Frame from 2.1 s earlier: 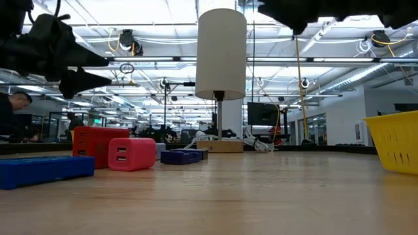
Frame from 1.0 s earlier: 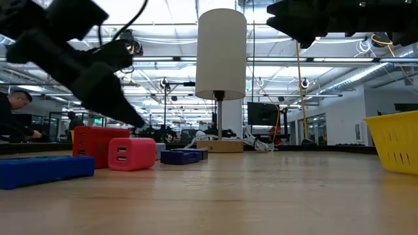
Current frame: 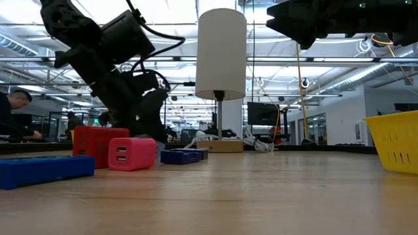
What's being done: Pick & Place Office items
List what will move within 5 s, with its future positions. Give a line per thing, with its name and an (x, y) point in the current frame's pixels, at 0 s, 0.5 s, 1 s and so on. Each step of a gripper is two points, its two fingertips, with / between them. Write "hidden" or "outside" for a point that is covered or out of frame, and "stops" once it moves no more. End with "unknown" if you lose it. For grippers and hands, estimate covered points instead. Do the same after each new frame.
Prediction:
light grey charger block: (152, 151) hidden hidden hidden hidden hidden hidden hidden hidden (84, 151) (82, 151)
robot's left gripper: (143, 146)/(160, 146) (140, 156)/(160, 150) (142, 156)/(153, 155) (140, 141)/(151, 134) (110, 134)/(134, 126) (103, 151)/(129, 145) (83, 150)/(110, 149) (77, 136)/(105, 133) (81, 141)/(106, 141) (75, 142)/(100, 142) (71, 144)/(99, 142)

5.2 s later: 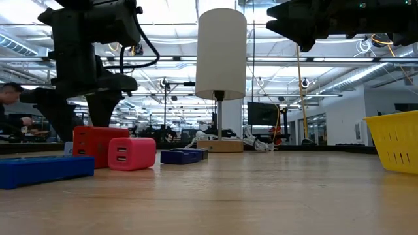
light grey charger block: (80, 151) (79, 151) (85, 145) (120, 118) (154, 90) (181, 61) (196, 29) (197, 29) (194, 38) (209, 31) (228, 18)
robot's left gripper: (68, 144)/(99, 142) (63, 159)/(94, 160) (69, 161)/(97, 163) (80, 159)/(97, 161) (141, 115)/(152, 107) (189, 66)/(192, 42) (200, 46)/(193, 8) (198, 50)/(192, 13) (194, 60)/(190, 24) (191, 61)/(186, 22) (195, 48)/outside
robot's right gripper: (269, 11)/(268, 21) (269, 7)/(268, 17) (269, 8)/(268, 18) (269, 8)/(268, 18) (271, 24)/(269, 30) (273, 29)/(267, 34) (240, 36)/(234, 40) (212, 40)/(207, 41) (212, 29)/(207, 28) (213, 34)/(209, 32) (228, 11)/(222, 16)

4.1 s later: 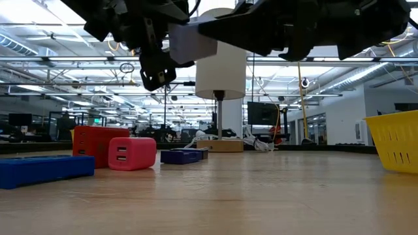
light grey charger block: (193, 40) (212, 28) (232, 16) (253, 6) (279, 1) hidden hidden hidden hidden hidden hidden
robot's left gripper: (193, 61)/(189, 23) (195, 62)/(189, 20) (195, 46)/outside (162, 32)/(159, 3) (120, 59)/(115, 41) (114, 46)/(105, 35) (115, 51)/(106, 45) stops
robot's right gripper: (212, 31)/(207, 30) (213, 32)/(209, 32) (235, 5)/(228, 12) outside outside outside outside outside outside outside outside

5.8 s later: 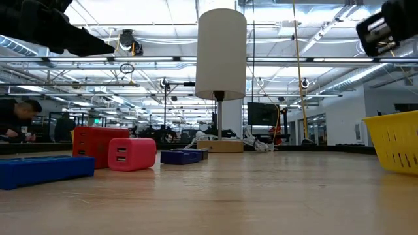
robot's left gripper: (115, 50)/(106, 44) (115, 50)/(106, 44) (118, 34)/(110, 19) (118, 34)/(110, 19) (118, 34)/(110, 19) (118, 34)/(110, 18) (118, 34)/(110, 18) (119, 14)/outside (135, 51)/(138, 28) (179, 92)/(180, 81) (193, 140)/(195, 143)
robot's right gripper: outside outside (308, 4)/(305, 12) (313, 34)/(313, 39) (317, 50)/(314, 56) (317, 61)/(314, 66) (316, 59)/(313, 64) (314, 59)/(313, 64) (314, 68)/(312, 72) (313, 73)/(312, 76) (313, 75)/(312, 79)

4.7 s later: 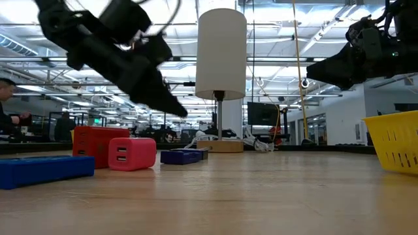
small flat black box: (191, 154) (191, 154) (191, 154) (193, 153) (193, 152) (184, 150) (175, 144) (172, 129) (151, 100) (125, 100) (108, 109)
robot's left gripper: (188, 116)/(188, 114) (187, 149)/(188, 152) (183, 153)/(182, 157) (185, 151)/(184, 154) (183, 153)/(183, 154) (175, 157)/(180, 159) (175, 165)/(178, 168) (178, 133)/(181, 133) (150, 97)/(158, 97) (123, 99)/(133, 100) (99, 105)/(110, 107)

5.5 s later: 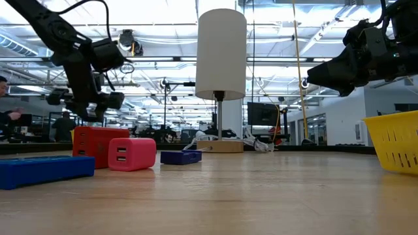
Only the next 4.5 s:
robot's left gripper: (91, 120)/(102, 121) (89, 121)/(101, 121) (89, 121)/(101, 121) (87, 122)/(102, 122) (89, 122)/(100, 122) (114, 119)/(122, 119) (140, 111)/(147, 108) (158, 94)/(164, 88) (188, 83)/(193, 75) (142, 115)/(143, 109)
robot's right gripper: (315, 79)/(313, 84) (314, 78)/(313, 83) (314, 78)/(313, 83) (314, 78)/(313, 83) (314, 79)/(313, 83) (314, 79)/(313, 83) (314, 78)/(313, 82) (313, 78)/(312, 81) (310, 69)/(309, 72) (305, 67)/(306, 69)

